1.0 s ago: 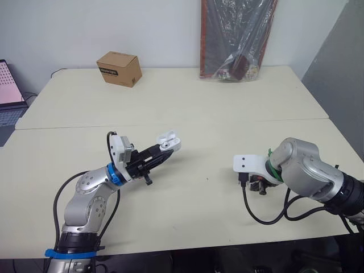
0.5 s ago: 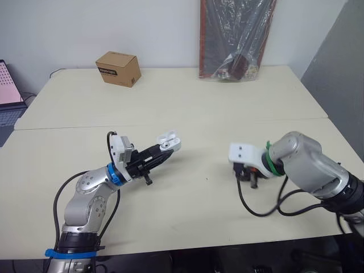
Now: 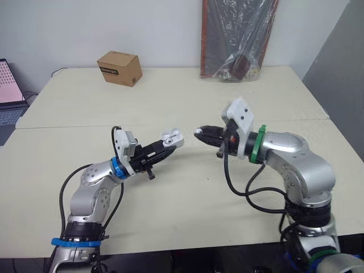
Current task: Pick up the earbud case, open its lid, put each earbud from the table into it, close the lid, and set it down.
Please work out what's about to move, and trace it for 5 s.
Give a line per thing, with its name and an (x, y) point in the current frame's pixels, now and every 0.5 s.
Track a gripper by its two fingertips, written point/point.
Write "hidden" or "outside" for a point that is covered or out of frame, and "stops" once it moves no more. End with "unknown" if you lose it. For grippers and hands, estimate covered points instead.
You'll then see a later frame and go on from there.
white earbud case: (172, 139) (175, 136) (176, 135) (176, 135) (177, 134) (177, 131) (180, 139) (185, 143) (185, 143) (184, 145) (184, 146)
white earbud: (198, 131) (186, 124) (181, 124) (182, 127) (182, 129) (182, 131) (185, 136) (189, 142) hidden hidden hidden
white earbud: (168, 141) (171, 138) (172, 136) (172, 136) (173, 136) (173, 134) (176, 139) (180, 144) hidden hidden hidden
left gripper: (176, 146)/(169, 140) (179, 143)/(171, 137) (180, 142)/(172, 135) (180, 142)/(173, 135) (181, 142)/(174, 135) (181, 140)/(173, 134) (183, 146)/(176, 139) (187, 150)/(182, 142) stops
right gripper: (194, 134)/(197, 129) (181, 127)/(185, 122) (177, 127)/(181, 122) (178, 130)/(182, 124) (179, 131)/(182, 125) (175, 138)/(188, 117) (191, 118)/(192, 115) (183, 125)/(185, 123) (179, 130)/(180, 128) (181, 130)/(183, 127) (210, 139)/(211, 137)

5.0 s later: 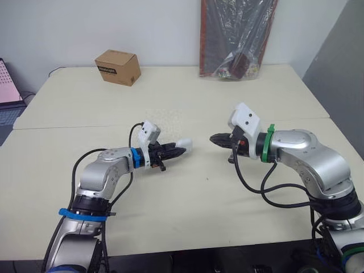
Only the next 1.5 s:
white earbud case: (184, 146) (186, 148) (185, 148) (175, 149)
left gripper: (186, 150)/(181, 143) (189, 149)/(184, 144) (187, 150)/(181, 144) (176, 156)/(163, 146)

